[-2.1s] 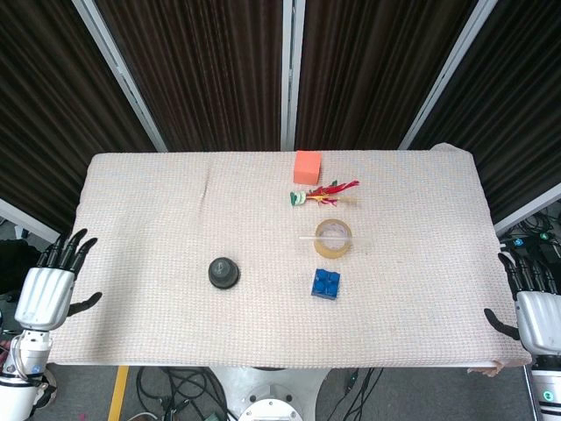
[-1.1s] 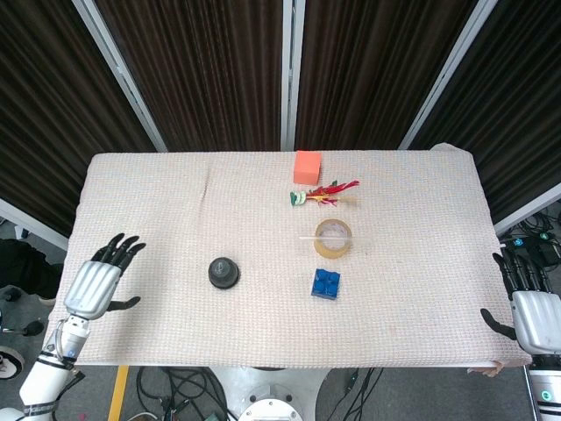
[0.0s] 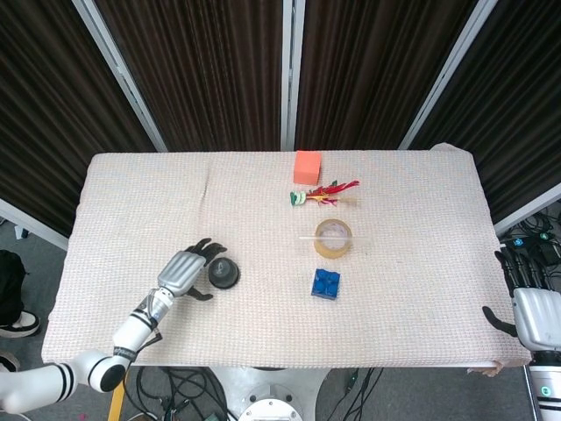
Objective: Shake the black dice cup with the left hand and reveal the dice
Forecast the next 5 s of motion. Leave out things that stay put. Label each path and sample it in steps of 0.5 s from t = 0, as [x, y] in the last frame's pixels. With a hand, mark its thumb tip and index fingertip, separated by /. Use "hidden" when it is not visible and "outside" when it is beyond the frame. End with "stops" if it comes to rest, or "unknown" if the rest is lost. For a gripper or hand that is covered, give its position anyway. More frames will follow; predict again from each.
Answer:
black dice cup: [224, 272] [224, 272] [224, 272] [224, 272] [224, 272] [225, 273] [225, 273] [222, 269] [221, 240] [214, 221] [208, 238]
round black tray with white dice: [224, 274] [224, 274] [224, 274] [224, 274] [224, 274] [225, 274] [226, 273] [224, 270] [223, 242] [216, 223] [210, 240]
left robot hand: [212, 296]/[226, 249] [220, 295]/[235, 249] [223, 294]/[238, 249] [222, 293]/[238, 248] [223, 293]/[238, 250] [225, 293]/[238, 256] [226, 292]/[237, 259] [224, 288]/[235, 255] [223, 261]/[234, 225] [216, 243]/[227, 204] [209, 259]/[220, 222]
right robot hand: [484, 308]/[496, 253] [486, 308]/[499, 253] [488, 308]/[501, 253] [489, 309]/[501, 253] [490, 309]/[502, 253] [492, 310]/[505, 253] [493, 310]/[507, 253] [494, 310]/[509, 253] stops

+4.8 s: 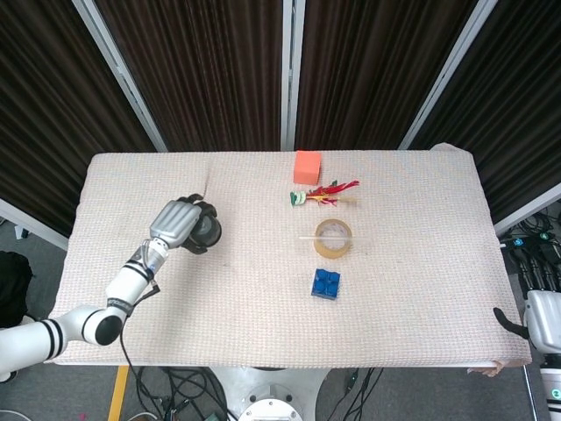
black dice cup: [203, 230] [213, 247] [259, 258] [221, 224] [254, 244] [260, 259] [226, 221] [257, 258] [216, 220] [229, 250] [226, 256]
round black tray with white dice: [205, 232] [215, 249] [260, 259] [222, 226] [255, 245] [262, 260] [228, 223] [259, 260] [218, 222] [230, 252] [228, 257]
left robot hand: [205, 251]/[216, 214] [214, 267]/[225, 232] [256, 277]/[273, 243] [221, 244]/[233, 208] [252, 264]/[268, 228] [258, 279]/[277, 244] [227, 241]/[239, 205] [255, 279]/[273, 243] [218, 240]/[229, 205] [229, 269]/[242, 236] [226, 274]/[242, 233]
right robot hand: [495, 309]/[511, 253] [496, 310]/[512, 254] [500, 310]/[516, 256] [501, 310]/[518, 256] [499, 312]/[515, 257] [492, 314]/[507, 259] [491, 313]/[505, 258] [489, 313]/[502, 258] stops

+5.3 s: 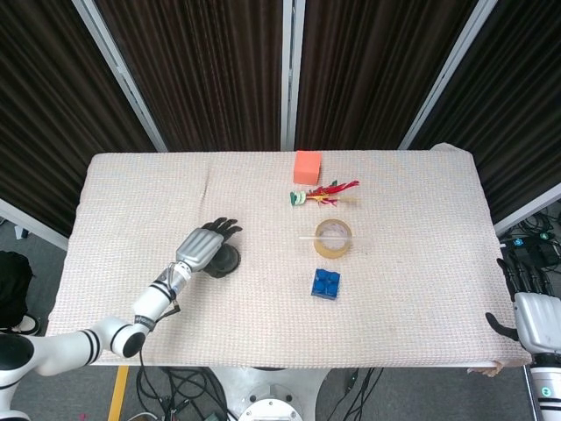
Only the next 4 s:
black dice cup: [224, 258] [224, 258] [224, 258] [222, 256] [217, 250] [213, 243] stops
left robot hand: [223, 275]/[241, 229] [222, 275]/[240, 227] [218, 273]/[238, 234] [217, 271]/[234, 243] [213, 266]/[232, 237] [200, 256]/[217, 219] [183, 242]/[194, 196] [138, 238]/[136, 187] [89, 250]/[75, 198]

